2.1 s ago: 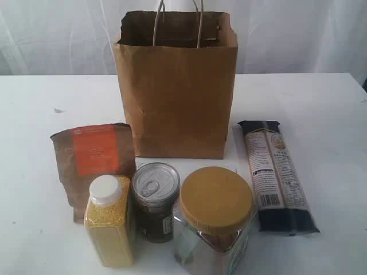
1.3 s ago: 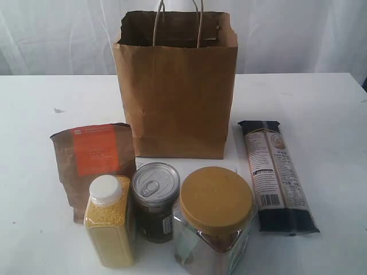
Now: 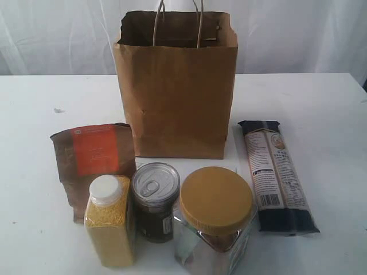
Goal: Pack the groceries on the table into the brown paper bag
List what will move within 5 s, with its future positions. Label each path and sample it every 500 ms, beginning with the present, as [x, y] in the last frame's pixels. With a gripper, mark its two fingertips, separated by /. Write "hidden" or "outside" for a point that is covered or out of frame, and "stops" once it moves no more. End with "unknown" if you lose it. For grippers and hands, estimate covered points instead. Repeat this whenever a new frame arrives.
white-capped bottle of yellow grain: [111, 221] [111, 221] [111, 221] [111, 221] [111, 221] [111, 221] [111, 220] [111, 220] [108, 219] [103, 217] [101, 215]
robot's left gripper: outside [28, 114]/[31, 115] outside [82, 205]/[83, 208] [58, 80]/[107, 144] [84, 134]/[134, 158] [92, 156]/[144, 173] [95, 144]/[148, 151] [94, 146]/[147, 154] [103, 145]/[136, 152] [102, 140]/[128, 164]

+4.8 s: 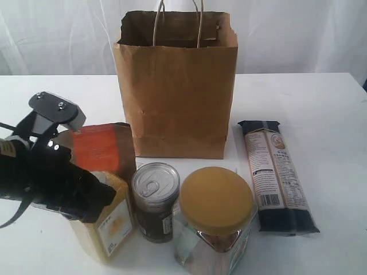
white-capped bottle of yellow grain: [101, 215] [102, 215] [100, 216] [98, 216] [98, 216] [87, 220] [87, 139] [111, 8] [174, 11] [170, 19] [163, 34]
robot's left gripper: [101, 143]/[132, 159] [102, 140]/[127, 163] [100, 141]/[123, 164] [87, 147]/[126, 197] [100, 154]/[131, 189] [98, 173]/[121, 201] [65, 83]/[92, 115] outside outside outside outside

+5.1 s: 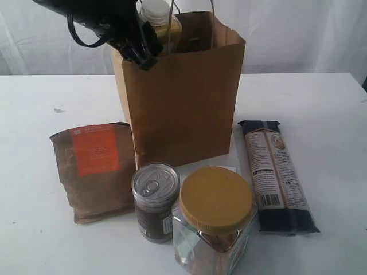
brown paper bag: [178, 87] [161, 84] stops

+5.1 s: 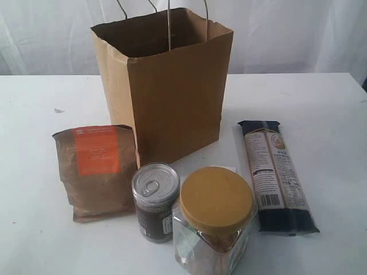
robot's right gripper: outside outside outside outside outside outside [363, 187]/[363, 187] [314, 198]/[314, 198] [316, 163]/[324, 160] [268, 150]/[323, 154] [266, 147]/[319, 155]

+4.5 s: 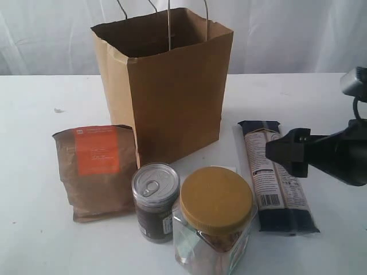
clear nut jar with gold lid: [214, 222] [214, 222] [214, 222] [214, 222] [214, 222] [213, 220] [210, 215] [209, 213] [210, 210] [209, 203] [212, 179]
robot's right gripper: [268, 150]/[323, 154] [266, 147]/[319, 155] [243, 175]/[287, 154] [222, 211]/[258, 131] [207, 224]/[240, 158] [213, 210]/[247, 154] [197, 202]/[229, 153] [189, 211]/[215, 161] [191, 203]/[218, 161] [192, 200]/[219, 159] [189, 164]/[220, 126]

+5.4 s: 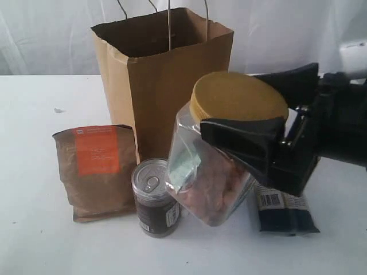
clear nut jar with gold lid: [224, 146] [248, 96] [304, 6] [247, 1] [187, 2] [127, 3] [140, 4] [166, 11] [186, 22] [192, 25] [192, 26]
robot's right gripper: [204, 127]/[244, 85] [232, 77]/[283, 25] outside outside outside outside outside outside outside outside outside

